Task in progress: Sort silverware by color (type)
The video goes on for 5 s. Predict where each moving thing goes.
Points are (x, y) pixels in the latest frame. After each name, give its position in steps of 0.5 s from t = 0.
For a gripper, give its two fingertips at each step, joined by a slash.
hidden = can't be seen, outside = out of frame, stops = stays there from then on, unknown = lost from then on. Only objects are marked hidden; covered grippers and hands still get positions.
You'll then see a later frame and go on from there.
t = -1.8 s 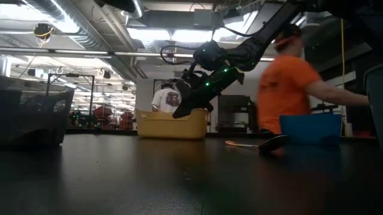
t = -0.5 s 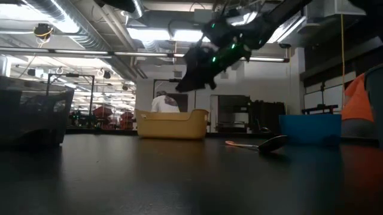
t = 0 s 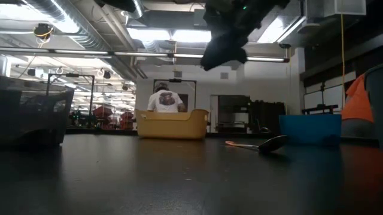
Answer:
metal spoon with orange handle: (259, 145) (259, 145) (259, 145) (260, 145) (260, 145) (260, 145) (259, 145) (253, 144) (235, 129) (212, 79) (192, 61)
left gripper: (133, 11)/(131, 7) (133, 11)/(131, 7) (133, 11)/(131, 7) (133, 11)/(131, 7) (133, 11)/(131, 7) (133, 11)/(131, 7) (133, 11)/(131, 7) outside (90, 24)/(89, 21) (89, 36)/(88, 32) (92, 47)/(90, 43)
right gripper: (202, 63)/(206, 70) (238, 101)/(235, 106) (243, 116)/(239, 118) (247, 129)/(240, 128) (252, 139)/(243, 136) (258, 142)/(248, 139) (255, 150)/(249, 147) (251, 148)/(248, 146) (239, 130)/(236, 128) (202, 84)/(201, 83) (184, 62)/(186, 63)

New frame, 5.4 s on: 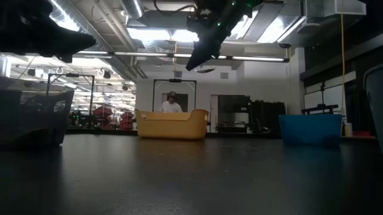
metal spoon with orange handle: (188, 67) (174, 86) (168, 102) (172, 113) (174, 115) hidden hidden hidden hidden hidden hidden
left gripper: (96, 43)/(94, 39) (99, 51)/(97, 49) stops
right gripper: (187, 69)/(189, 70) (174, 88)/(176, 88) (170, 105)/(172, 105) (176, 114)/(177, 114) (177, 115)/(179, 116) (176, 115)/(181, 115) (178, 115)/(181, 116) (190, 88)/(192, 88) (222, 53)/(224, 53) (252, 32)/(254, 33) (292, 67)/(294, 68)

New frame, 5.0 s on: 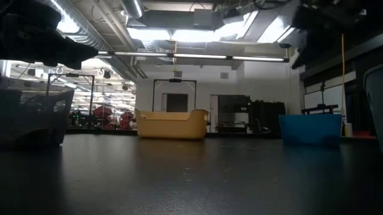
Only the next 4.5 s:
right gripper: (292, 67)/(294, 68) (329, 56)/(330, 57) (301, 45)/(302, 47) (295, 56)/(296, 57) (297, 58)/(298, 59) (298, 66)/(299, 68) stops

